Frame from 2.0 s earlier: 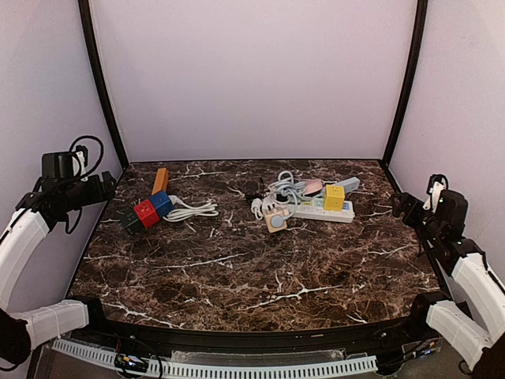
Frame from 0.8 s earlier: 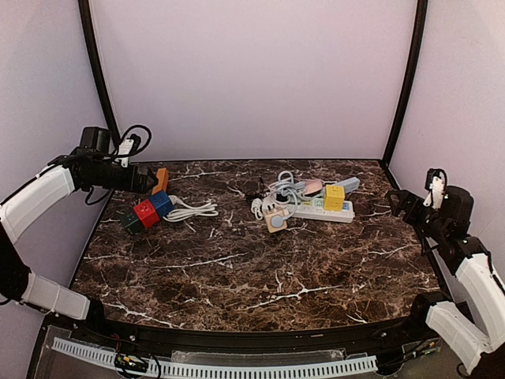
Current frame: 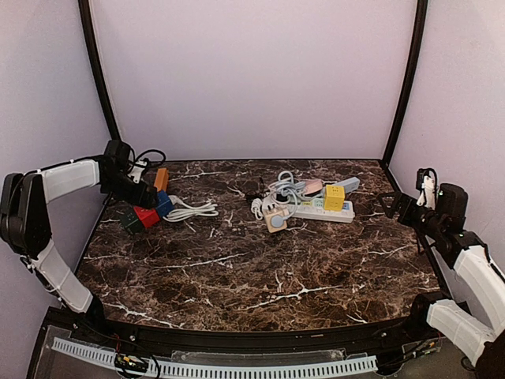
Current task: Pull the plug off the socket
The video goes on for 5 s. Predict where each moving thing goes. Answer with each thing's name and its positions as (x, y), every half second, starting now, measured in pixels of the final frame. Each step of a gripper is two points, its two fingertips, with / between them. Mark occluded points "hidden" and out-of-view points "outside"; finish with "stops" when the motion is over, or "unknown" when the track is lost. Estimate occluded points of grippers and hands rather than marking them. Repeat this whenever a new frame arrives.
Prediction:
dark green cube socket: (132, 221) (132, 221) (134, 224) (136, 226) (143, 234) (156, 258) (174, 281) (182, 285) (185, 285) (201, 287) (232, 289)
red cube socket: (147, 213) (147, 213) (149, 215) (150, 216) (155, 223) (167, 244) (187, 265) (192, 268) (193, 269) (204, 269) (224, 269)
blue cube socket: (161, 204) (161, 204) (162, 204) (163, 204) (164, 207) (174, 227) (195, 247) (201, 250) (202, 250) (205, 251) (215, 252)
bundled white cable: (190, 210) (190, 210) (192, 210) (192, 209) (193, 207) (205, 218) (228, 238) (235, 243) (235, 243) (233, 238) (226, 231)
orange power strip: (160, 182) (160, 182) (160, 182) (160, 182) (159, 182) (160, 188) (174, 201) stops
left gripper: (151, 208)/(159, 198) (148, 215)/(158, 203) (152, 220)/(162, 209) (150, 222)/(161, 212) (151, 227)/(162, 219) (162, 247)/(173, 241) (183, 267)/(195, 259) (194, 263)/(203, 253) (193, 277)/(193, 260) (209, 284)/(203, 266) (232, 276)/(225, 258)
right gripper: (389, 217)/(379, 197) (389, 217)/(378, 196) (390, 217)/(379, 196) (390, 217)/(379, 196) (388, 216)/(376, 195) (376, 213)/(364, 192) (357, 214)/(344, 193) (345, 216)/(331, 195) (342, 216)/(327, 193) (338, 216)/(324, 193) (334, 218)/(319, 196)

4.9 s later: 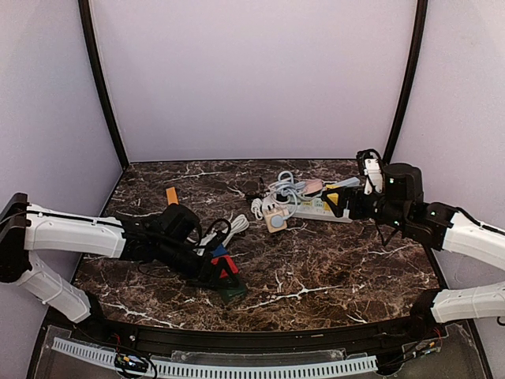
dark green cube socket: (232, 289) (234, 289) (234, 289) (234, 289) (234, 289) (234, 289) (253, 277) (255, 272) (256, 278) (256, 307) (256, 311)
red cube socket: (224, 269) (223, 271) (223, 271) (223, 271) (223, 271) (223, 272) (237, 265) (235, 267) (234, 276) (234, 297) (234, 300)
blue cube socket: (215, 252) (213, 253) (212, 253) (212, 253) (212, 253) (212, 253) (223, 250) (216, 261) (213, 273) (214, 286) (215, 288)
bundled white cable: (226, 231) (224, 231) (223, 231) (223, 231) (223, 231) (223, 231) (228, 230) (217, 244) (211, 255) (213, 259) (212, 260)
left gripper: (235, 284)/(227, 264) (217, 242)/(217, 234) (208, 209)/(210, 203) (194, 206)/(195, 201) (191, 208)/(193, 202) (192, 209)/(193, 204) (197, 214)/(198, 209) (208, 244)/(209, 227) (217, 268)/(219, 244) (223, 284)/(226, 258) (212, 243)/(208, 220)
right gripper: (336, 216)/(322, 193) (326, 225)/(308, 205) (267, 273)/(249, 257) (230, 300)/(223, 283) (227, 303)/(219, 285) (225, 299)/(239, 284) (244, 285)/(257, 269) (245, 271)/(256, 261) (246, 261)/(255, 255) (250, 261)/(253, 254) (244, 309)/(257, 293)

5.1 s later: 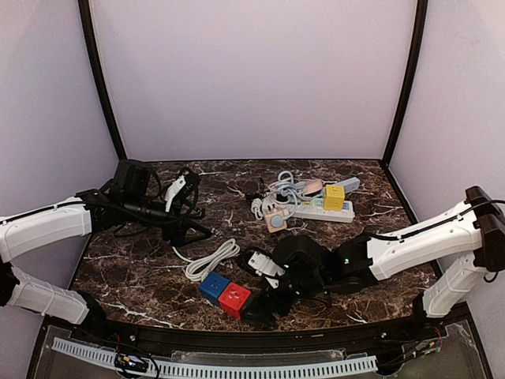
dark green cube socket: (256, 311) (256, 311) (264, 288) (267, 272) (268, 273) (270, 277) (270, 283) (271, 285) (271, 281) (272, 279) (273, 277)
red cube socket: (234, 300) (234, 300) (244, 277) (244, 264) (239, 268) (241, 273) (241, 280) (241, 282) (242, 278) (243, 275) (242, 273)
blue cube socket: (215, 288) (215, 288) (224, 264) (223, 252) (216, 259) (216, 265) (212, 274) (212, 276) (215, 272) (215, 270) (214, 268)
bundled white cable: (211, 260) (211, 260) (220, 242) (219, 234) (211, 241) (207, 250) (196, 263) (196, 266) (196, 260) stops
orange power strip: hidden hidden hidden (169, 213) (169, 214) (170, 218) (172, 225) stops
left gripper: (210, 236)/(205, 213) (211, 235)/(205, 213) (216, 249)/(213, 225) (220, 259)/(219, 231) (222, 267)/(222, 235) (222, 277)/(226, 244) (224, 282)/(223, 258) (224, 284)/(224, 261) (226, 279)/(225, 257) (227, 277)/(226, 255) (225, 274)/(225, 253)
right gripper: (243, 317)/(257, 300) (249, 322)/(262, 304) (254, 298)/(266, 278) (256, 282)/(266, 261) (256, 286)/(267, 263) (259, 290)/(269, 266) (260, 296)/(270, 271) (261, 297)/(271, 273) (261, 293)/(271, 269) (263, 290)/(272, 267) (264, 288)/(273, 264)

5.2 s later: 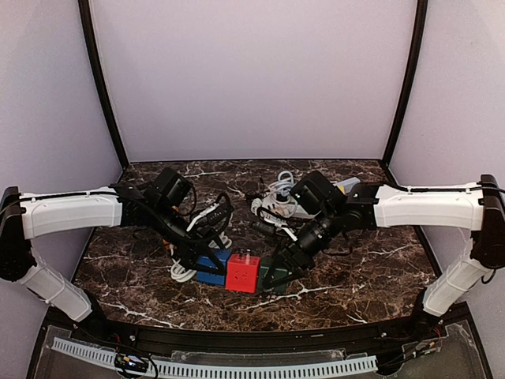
dark green cube socket: (273, 276) (273, 273) (273, 268) (275, 267) (276, 266) (275, 263) (274, 262) (274, 264) (275, 263) (275, 257) (283, 247)
red cube socket: (242, 272) (242, 270) (243, 265) (243, 265) (245, 265) (245, 261) (244, 259) (242, 262) (241, 260) (238, 253) (227, 243)
blue cube socket: (213, 267) (213, 264) (215, 260) (215, 260) (215, 260) (215, 257) (215, 255) (214, 257) (212, 255) (209, 250) (202, 242)
bundled white cable: (196, 257) (196, 257) (196, 253) (196, 253) (197, 253) (197, 252) (196, 251) (195, 252) (194, 251) (190, 248) (170, 248)
left gripper: (225, 272)/(225, 252) (225, 270)/(225, 249) (226, 265)/(225, 246) (226, 265)/(225, 245) (226, 265)/(226, 245) (227, 262)/(225, 242) (227, 261)/(225, 241) (225, 262)/(224, 242) (223, 260)/(222, 241) (221, 255)/(219, 236) (214, 246)/(209, 230)
right gripper: (264, 287)/(273, 264) (263, 283)/(273, 260) (262, 279)/(272, 256) (265, 278)/(274, 256) (267, 278)/(275, 254) (265, 274)/(275, 251) (264, 273)/(274, 250) (266, 275)/(274, 252) (266, 274)/(275, 251) (266, 268)/(275, 245) (272, 257)/(282, 236)

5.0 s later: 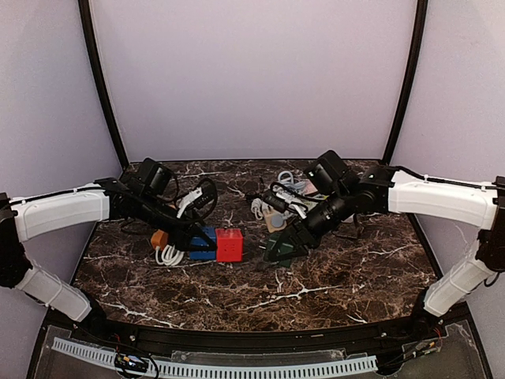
dark green cube socket: (282, 249) (310, 224) (307, 256) (300, 265) (297, 269) stops
red cube socket: (229, 245) (203, 209) (197, 206) (200, 209) (202, 210) (203, 210) (212, 220) (225, 239) (229, 248) stops
blue cube socket: (203, 243) (181, 216) (177, 214) (179, 216) (180, 216) (181, 216) (188, 225) (196, 240) (199, 248) stops
bundled white cable: (171, 249) (156, 235) (152, 232) (154, 234) (155, 235) (156, 235) (163, 242) (172, 253) (178, 253) stops
left gripper: (215, 248)/(210, 231) (194, 218)/(188, 207) (190, 214)/(184, 204) (192, 216)/(186, 205) (193, 216)/(187, 206) (195, 216)/(188, 206) (201, 225)/(195, 212) (208, 242)/(204, 225) (210, 249)/(207, 232) stops
right gripper: (270, 259)/(280, 238) (298, 231)/(307, 213) (295, 262)/(306, 247) (290, 273)/(303, 259) (289, 276)/(294, 261) (291, 273)/(281, 254) (279, 248)/(271, 235) (255, 238)/(261, 232) (227, 247)/(237, 238) (222, 249)/(233, 238) (221, 250)/(232, 238)

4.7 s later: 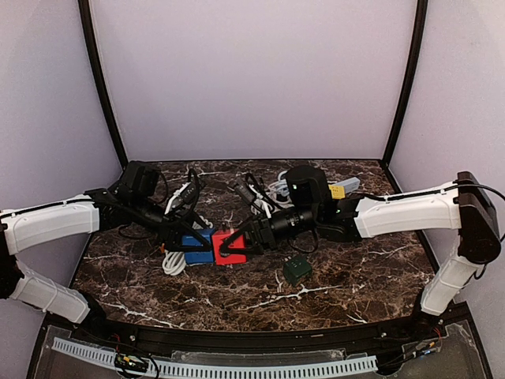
red cube socket: (230, 247) (230, 247) (231, 247) (232, 248) (232, 247) (233, 246) (237, 249) (245, 247) (265, 249) (299, 257) (314, 262)
blue cube socket: (199, 246) (200, 246) (201, 246) (201, 247) (202, 246) (202, 245) (199, 248) (192, 235) (186, 224) (182, 219) (182, 219)
bundled white cable: (180, 251) (181, 251) (181, 250) (181, 250) (181, 249) (181, 248) (179, 250) (172, 245) (165, 239) (161, 236) (161, 237)
left gripper: (211, 248)/(208, 230) (212, 249)/(209, 230) (213, 250)/(210, 230) (214, 251)/(210, 231) (214, 250)/(209, 229) (214, 249)/(209, 229) (211, 253)/(208, 232) (206, 240)/(199, 220) (200, 227)/(191, 210) (196, 221)/(187, 205) (197, 222)/(187, 205)
right gripper: (221, 249)/(231, 238) (222, 250)/(232, 238) (222, 251)/(232, 238) (224, 253)/(234, 238) (224, 251)/(234, 237) (225, 251)/(235, 236) (230, 253)/(239, 239) (237, 251)/(247, 237) (255, 253)/(266, 239) (285, 262)/(300, 248) (301, 264)/(320, 256)

